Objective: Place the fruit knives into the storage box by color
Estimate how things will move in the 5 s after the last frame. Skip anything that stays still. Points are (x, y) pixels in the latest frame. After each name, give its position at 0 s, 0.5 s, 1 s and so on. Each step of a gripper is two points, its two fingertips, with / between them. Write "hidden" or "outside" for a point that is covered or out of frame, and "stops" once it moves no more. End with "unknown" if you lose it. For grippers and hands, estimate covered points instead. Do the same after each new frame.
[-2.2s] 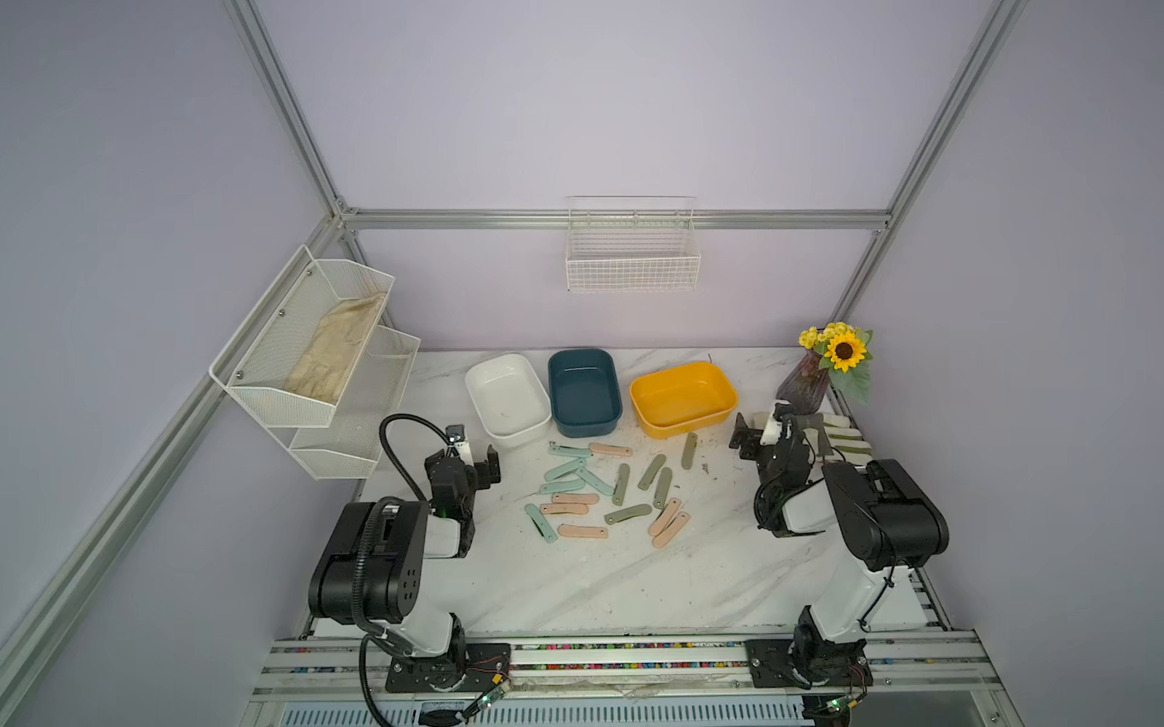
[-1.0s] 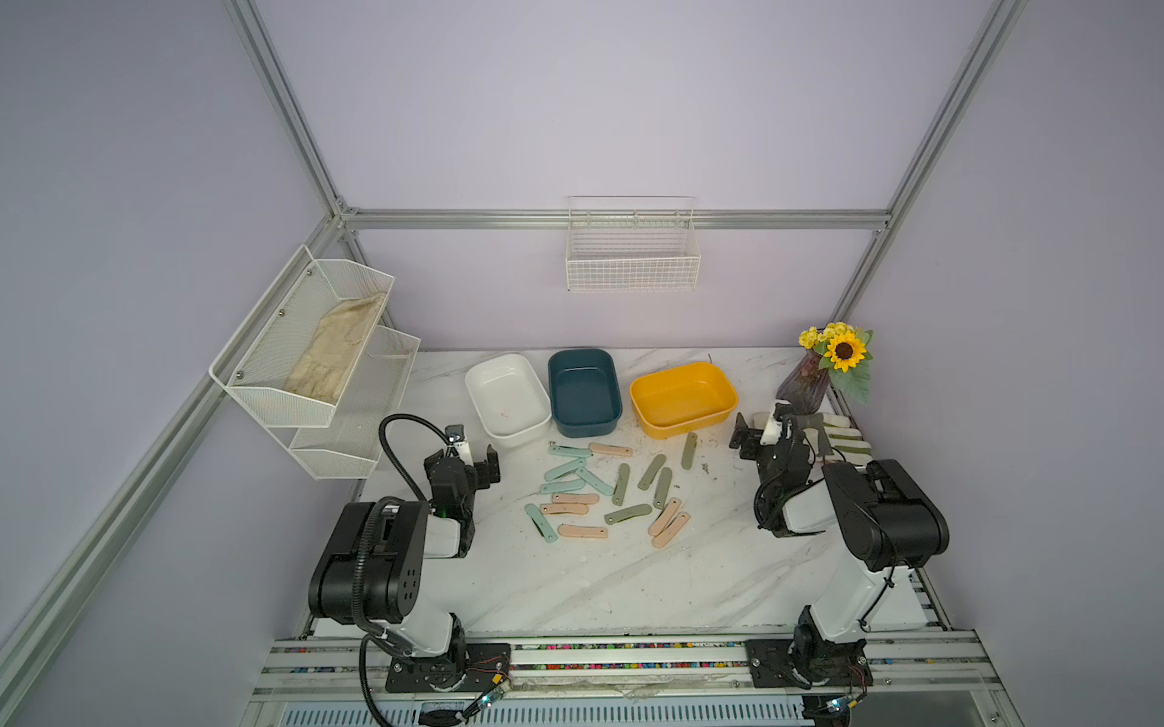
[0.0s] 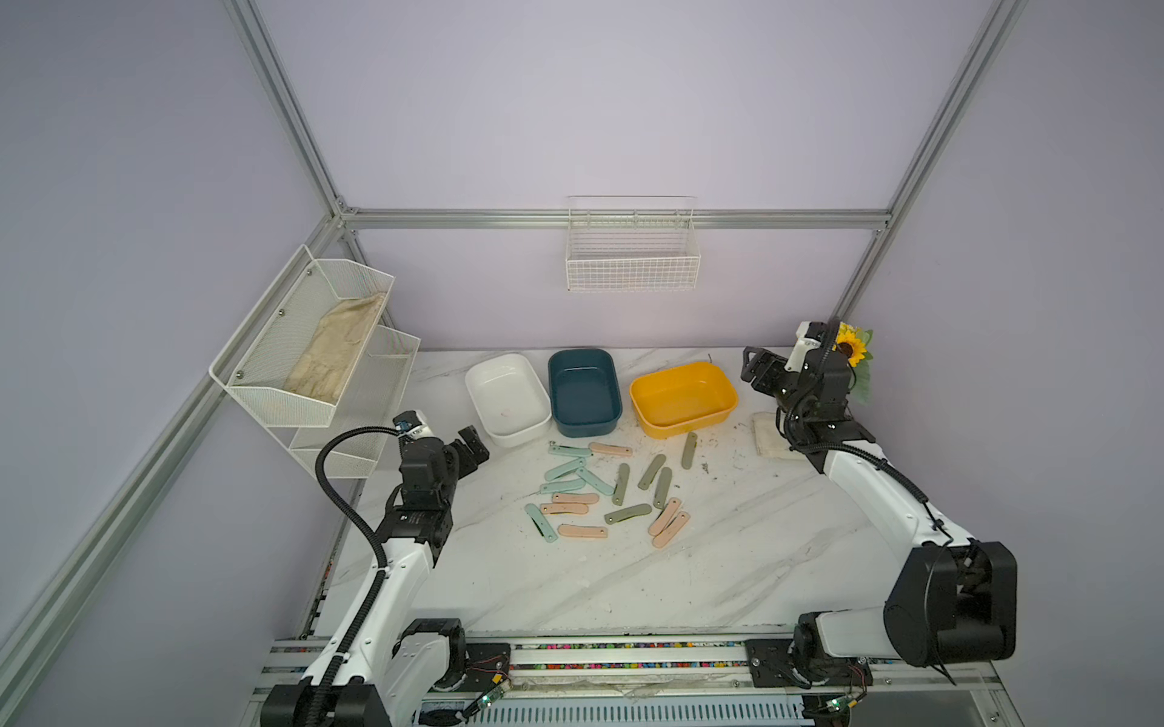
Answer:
robot's left gripper: (432, 452)/(474, 430) (499, 464)/(542, 451) (530, 458)/(573, 450) (532, 459)/(575, 452) stops
robot's right gripper: (747, 350)/(778, 362) (684, 366)/(709, 374) (668, 381)/(692, 385) (673, 401)/(699, 405) (674, 403)/(698, 407) (676, 394)/(701, 399) (680, 421)/(706, 427) (678, 444)/(705, 451) (674, 444)/(700, 449) (677, 446)/(693, 447) (679, 454)/(694, 454)

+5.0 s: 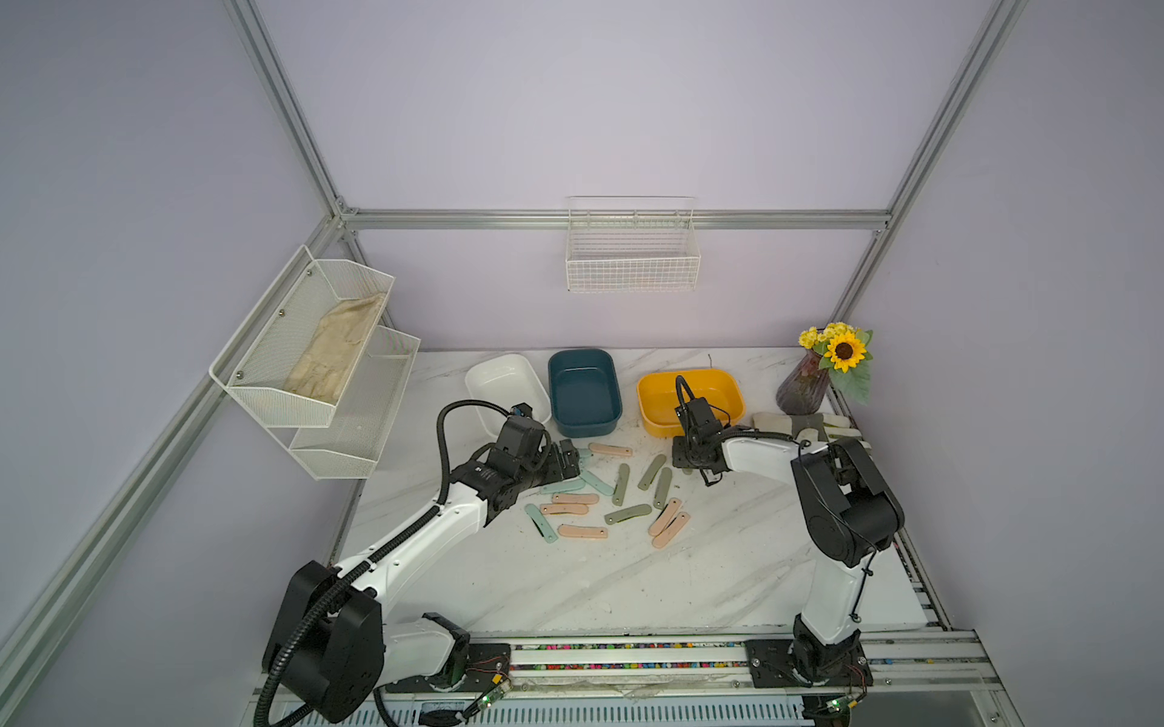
olive green fruit knife: (687, 454) (687, 454) (693, 454) (678, 431) (663, 408) (651, 406) stops
robot's left gripper: (535, 465)/(578, 455) (539, 468)/(582, 458) (581, 458)/(622, 449) (608, 441)/(647, 430) (588, 417)/(626, 403) (578, 426)/(616, 412) (578, 424)/(616, 410) (577, 427)/(616, 413) (572, 439)/(612, 425) stops
robot's right gripper: (679, 454)/(694, 454) (682, 453)/(690, 454) (686, 452)/(694, 453) (687, 438)/(696, 439) (655, 399)/(663, 400) (644, 404)/(652, 405) (641, 408)/(653, 410) (651, 390)/(668, 393) (674, 414)/(693, 418) (668, 471)/(690, 473) (648, 486)/(671, 486)

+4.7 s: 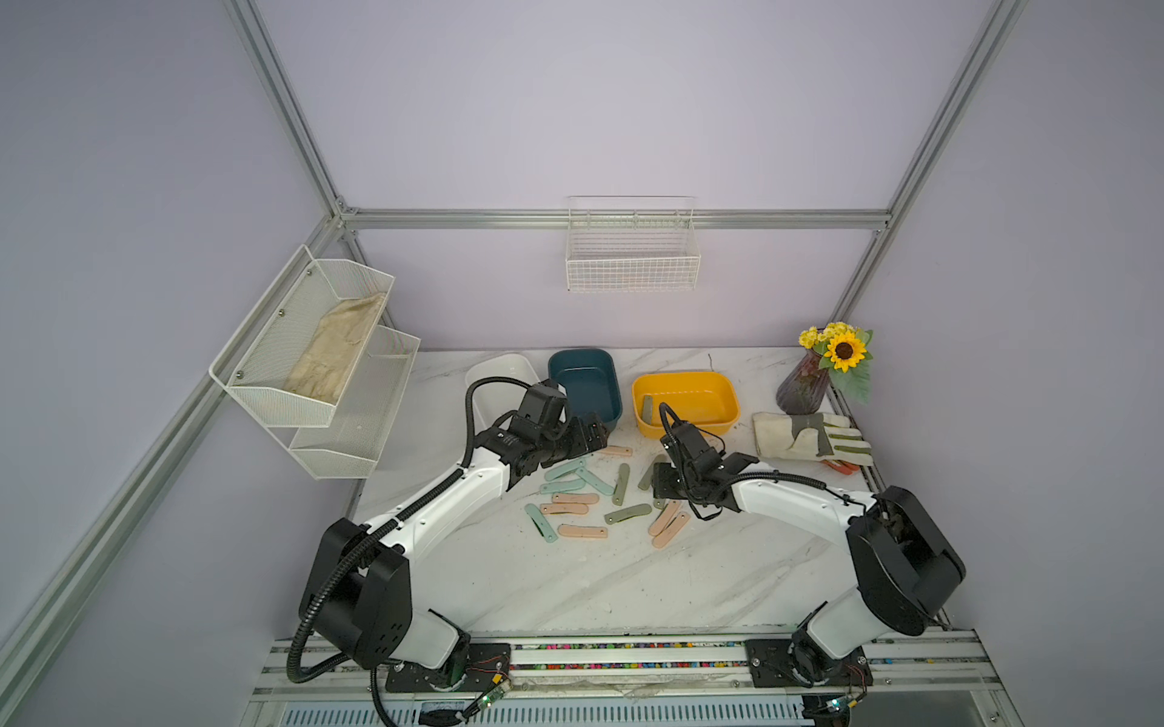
olive green fruit knife: (662, 487) (662, 487) (666, 483) (670, 479) (675, 474) (681, 453) (676, 426) (669, 398) (662, 403) stops
robot's left gripper: (569, 446)/(609, 432) (571, 445)/(611, 432) (574, 444)/(613, 430) (574, 444)/(613, 430) (577, 446)/(616, 433) (584, 452)/(624, 439) (594, 430)/(633, 419) stops
robot's right gripper: (653, 480)/(675, 481) (649, 487)/(670, 487) (654, 484)/(667, 483) (669, 475)/(678, 475) (671, 466)/(680, 466) (673, 449)/(682, 450) (668, 394)/(677, 395) (663, 391)/(672, 392) (657, 393)/(665, 395) (654, 397)/(666, 399) (659, 382)/(675, 385)

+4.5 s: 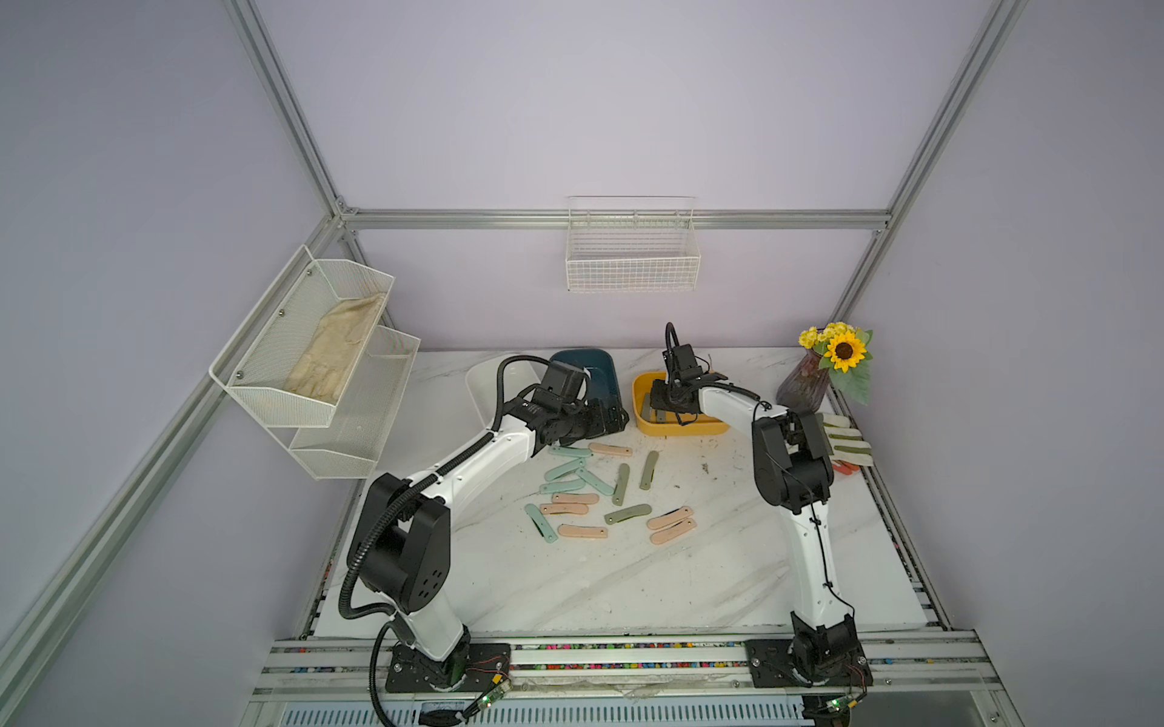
robot's left gripper: (589, 429)/(628, 418) (589, 427)/(628, 416) (583, 441)/(622, 430) (574, 457)/(613, 445) stops
robot's right gripper: (654, 397)/(666, 399) (659, 382)/(675, 385) (651, 416)/(670, 417) (637, 460)/(664, 461) (636, 466)/(661, 467) (643, 468)/(662, 468) (650, 469)/(665, 469) (648, 468)/(660, 468) (649, 468)/(658, 468) (649, 461)/(657, 461) (648, 430)/(655, 430)

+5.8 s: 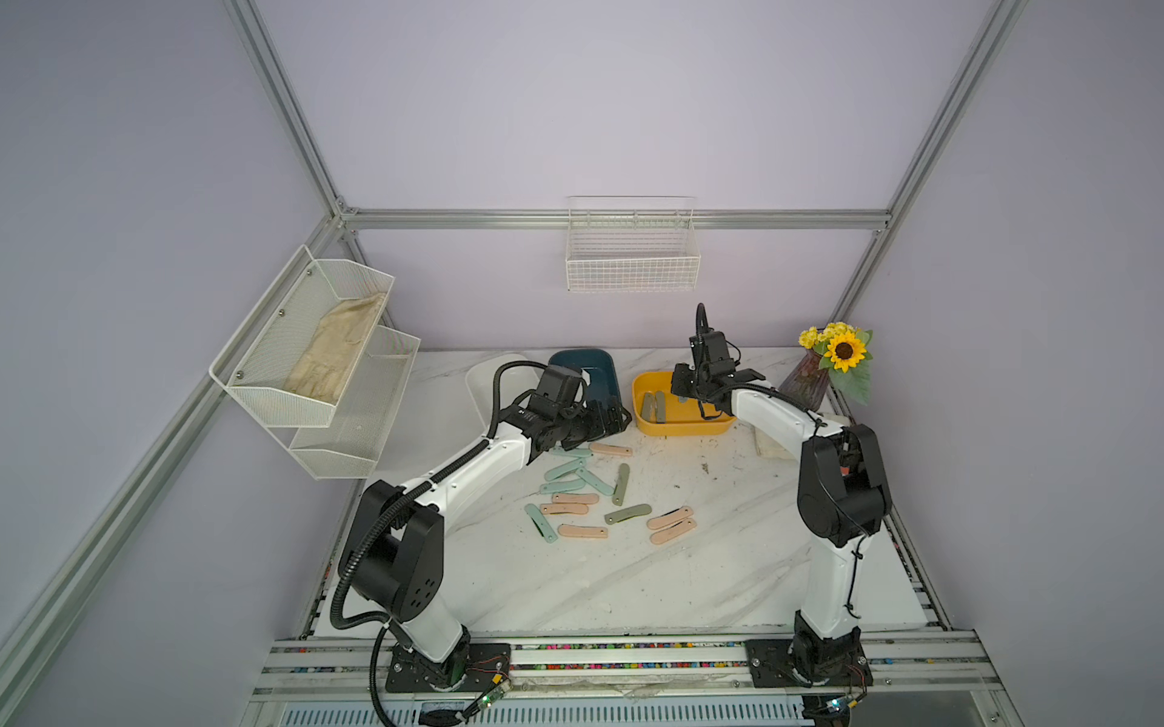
robot's left gripper: (593, 431)/(631, 418) (594, 435)/(631, 421) (594, 435)/(631, 422) (594, 435)/(631, 422) (594, 431)/(631, 417) (592, 425)/(630, 412) (594, 434)/(631, 421) (594, 433)/(631, 421) (594, 433)/(631, 421) (586, 439)/(624, 426) (565, 464)/(604, 452)
robot's right gripper: (678, 378)/(685, 379) (671, 387)/(678, 388) (668, 397)/(675, 397) (663, 394)/(680, 396) (665, 376)/(686, 379) (666, 385)/(690, 390) (664, 396)/(687, 402) (657, 390)/(678, 397) (654, 387)/(674, 395) (662, 370)/(682, 378) (624, 419)/(647, 421)

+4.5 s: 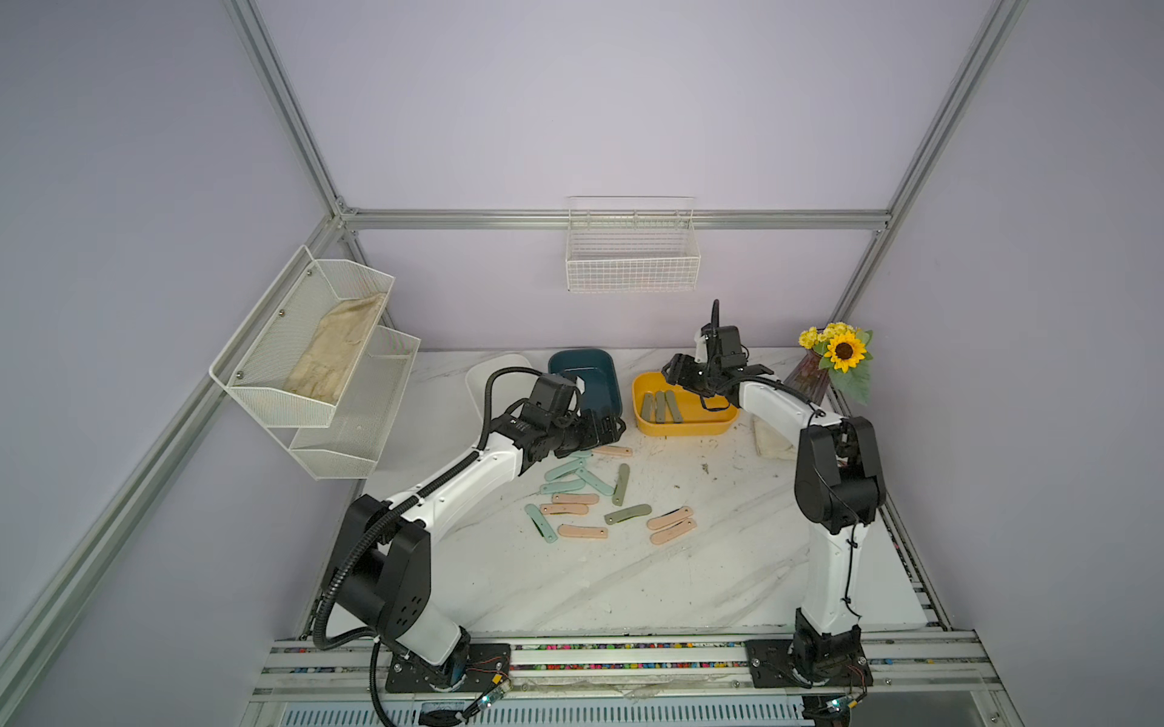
olive green fruit knife: (620, 483) (620, 483) (620, 483) (620, 484) (620, 485) (623, 483) (629, 467) (647, 459) (675, 459) (686, 460) (686, 460)
robot's left gripper: (586, 439)/(624, 426) (565, 464)/(604, 452) (556, 466)/(596, 454) (557, 464)/(595, 452) (558, 462)/(597, 450) (558, 462)/(597, 449) (560, 463)/(598, 450) (567, 463)/(605, 449) (577, 452)/(614, 438) stops
robot's right gripper: (662, 370)/(682, 378) (624, 419)/(647, 421) (606, 462)/(630, 462) (606, 473)/(627, 472) (613, 475)/(625, 474) (620, 472)/(628, 471) (623, 458)/(631, 458) (644, 412)/(652, 412) (667, 427)/(688, 429) (689, 440)/(716, 445) (683, 442)/(707, 447)

